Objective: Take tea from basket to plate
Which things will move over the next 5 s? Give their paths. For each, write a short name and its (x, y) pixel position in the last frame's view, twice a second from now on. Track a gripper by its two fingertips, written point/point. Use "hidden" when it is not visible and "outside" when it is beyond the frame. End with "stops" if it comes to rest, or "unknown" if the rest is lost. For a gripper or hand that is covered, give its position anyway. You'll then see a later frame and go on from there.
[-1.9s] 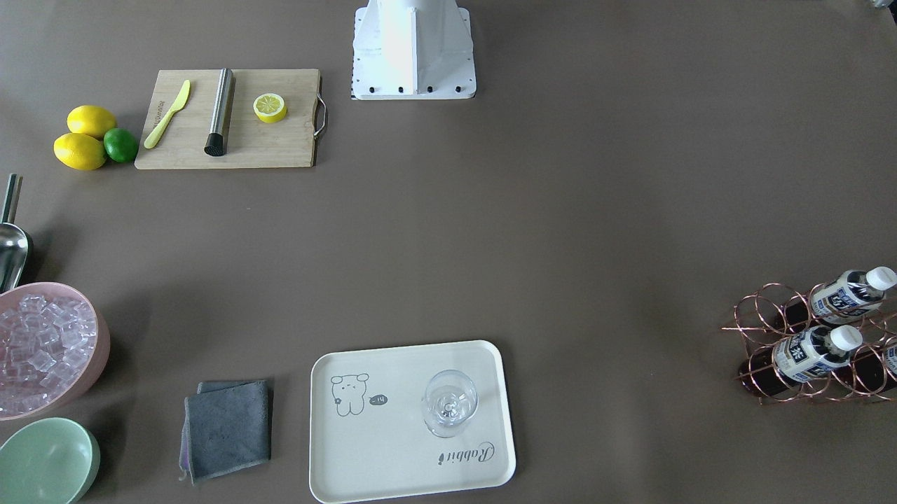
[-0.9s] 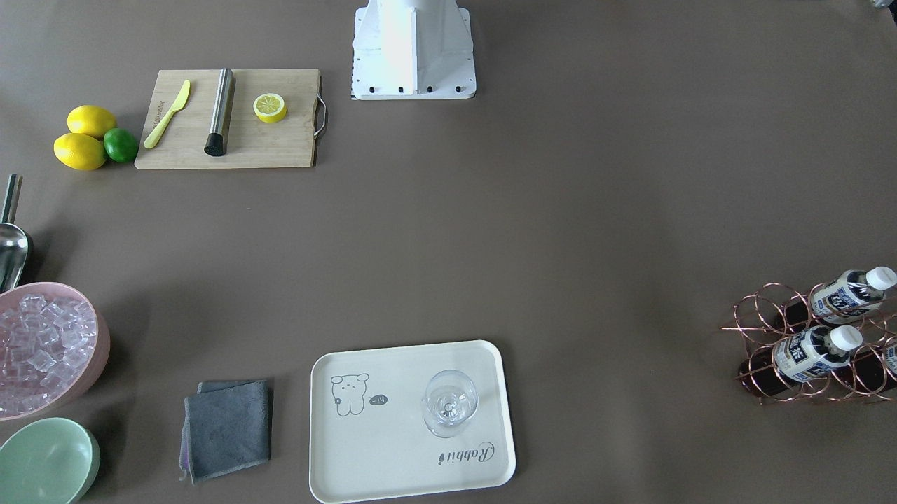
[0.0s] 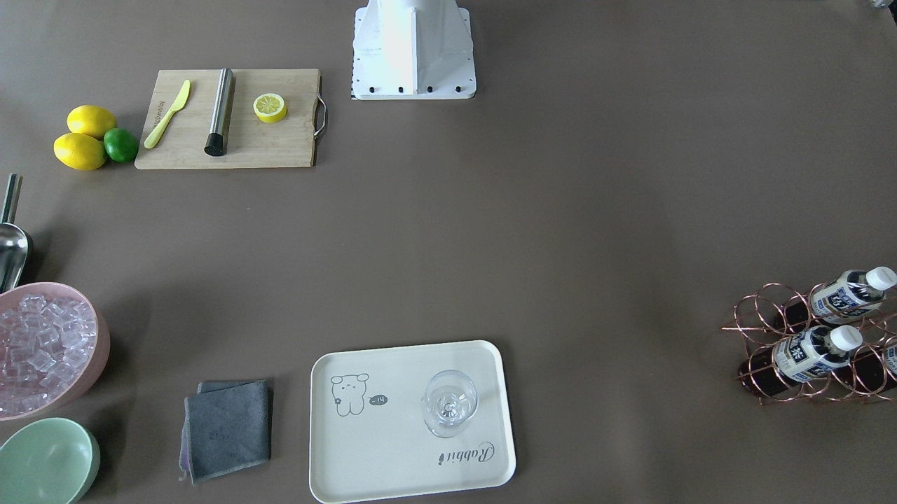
copper wire bottle basket: (827, 343) (827, 334) (827, 324) (822, 313) (808, 298) (759, 277) (663, 249) (567, 221) (513, 209) (474, 198) (436, 183)
white-capped tea bottle: (799, 358) (803, 355) (807, 351) (803, 344) (778, 329) (722, 309) (619, 280) (516, 252) (457, 235) (415, 220) (374, 202)
white-capped tea bottle: (834, 301) (837, 294) (839, 288) (836, 277) (819, 259) (768, 238) (667, 214) (567, 190) (512, 181) (475, 170) (437, 157)
white-capped tea bottle: (890, 363) (892, 354) (894, 346) (894, 335) (888, 319) (842, 299) (738, 272) (634, 246) (575, 236) (533, 226) (489, 211)
robot's left gripper: outside outside outside outside outside outside/(893, 199) (761, 182)/(750, 166) (623, 164)/(616, 149) (530, 147)/(526, 133) (470, 129)/(468, 115) (437, 119)/(436, 106)
robot's right gripper: outside outside outside outside outside outside outside outside outside (110, 185)/(59, 238) (191, 179)/(145, 234)

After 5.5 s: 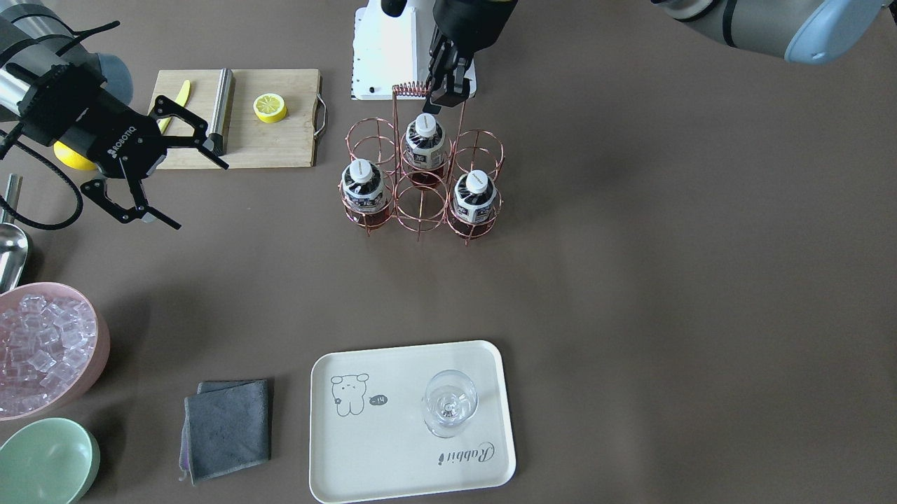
copper wire bottle basket: (422, 175) (423, 176) (423, 177) (423, 177) (423, 178) (423, 178) (423, 178) (423, 178) (423, 179) (428, 184) (441, 199)
white-capped tea bottle: (364, 192) (366, 192) (367, 192) (368, 192) (368, 192) (369, 192) (369, 192) (365, 190) (352, 181) (340, 202) (332, 278)
white-capped tea bottle: (423, 150) (424, 151) (425, 151) (425, 151) (426, 151) (426, 151) (426, 151) (426, 151) (425, 152) (429, 158) (441, 172)
white-capped tea bottle: (474, 203) (475, 201) (475, 200) (475, 200) (475, 200) (475, 200) (475, 200) (475, 200) (476, 200) (482, 205) (499, 220)
robot's left gripper: (426, 118)/(426, 105) (426, 119)/(425, 106) (435, 125)/(434, 112) (438, 128)/(437, 115) (438, 128)/(436, 115) (437, 128)/(436, 115) (438, 129)/(437, 116) (438, 130)/(437, 117) (438, 130)/(436, 117) (441, 130)/(439, 117) (462, 134)/(459, 121)
robot's right gripper: (249, 170)/(207, 223) (302, 155)/(265, 209) (345, 149)/(311, 199) (374, 145)/(340, 194) (386, 148)/(351, 196) (387, 153)/(356, 195) (382, 160)/(356, 194) (382, 162)/(370, 179) (372, 135)/(356, 154) (339, 164)/(318, 185) (321, 273)/(298, 293)

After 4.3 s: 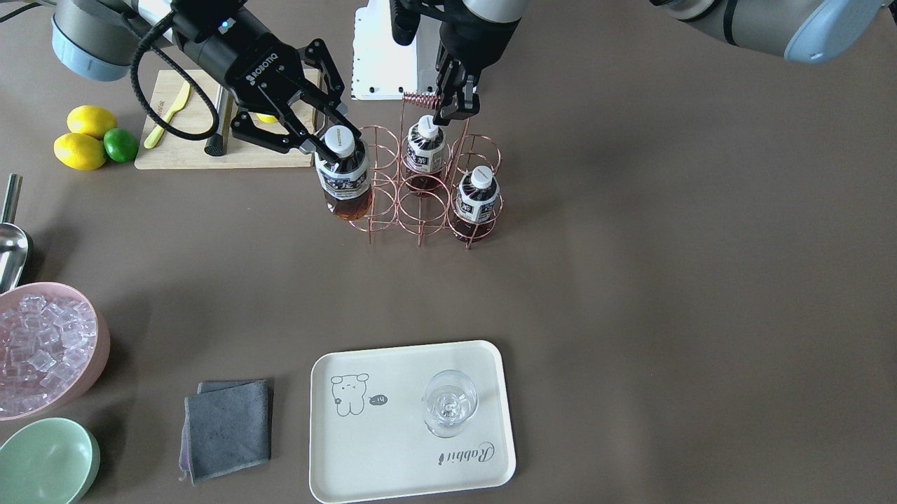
copper wire bottle basket: (423, 179) (436, 193) (449, 208) (530, 223) (623, 239) (717, 256) (776, 284) (819, 318) (842, 345) (846, 358) (849, 371)
white-capped tea bottle: (343, 175) (335, 251) (327, 327) (330, 364) (336, 393) (343, 423) (348, 427) stops
white-capped tea bottle: (425, 153) (436, 167) (448, 181) (528, 191) (620, 201) (713, 210) (782, 242) (832, 281) (859, 310) (863, 325) (866, 339)
white-capped tea bottle: (476, 200) (493, 214) (509, 229) (596, 238) (697, 246) (797, 254) (861, 292) (886, 340) (896, 368) hidden hidden
robot's left gripper: (439, 130)/(437, 117) (453, 134)/(451, 120) (476, 132)/(472, 118) (540, 140)/(533, 125) (696, 143)/(684, 126) (866, 164)/(849, 147) outside outside outside outside outside
robot's right gripper: (351, 143)/(332, 164) (319, 229)/(296, 249) (340, 348)/(315, 369) (343, 417)/(317, 437) (351, 419)/(327, 436) (347, 425)/(322, 441) (373, 404)/(314, 444) (385, 382)/(313, 432) (323, 384)/(238, 426) (156, 363)/(44, 376) outside

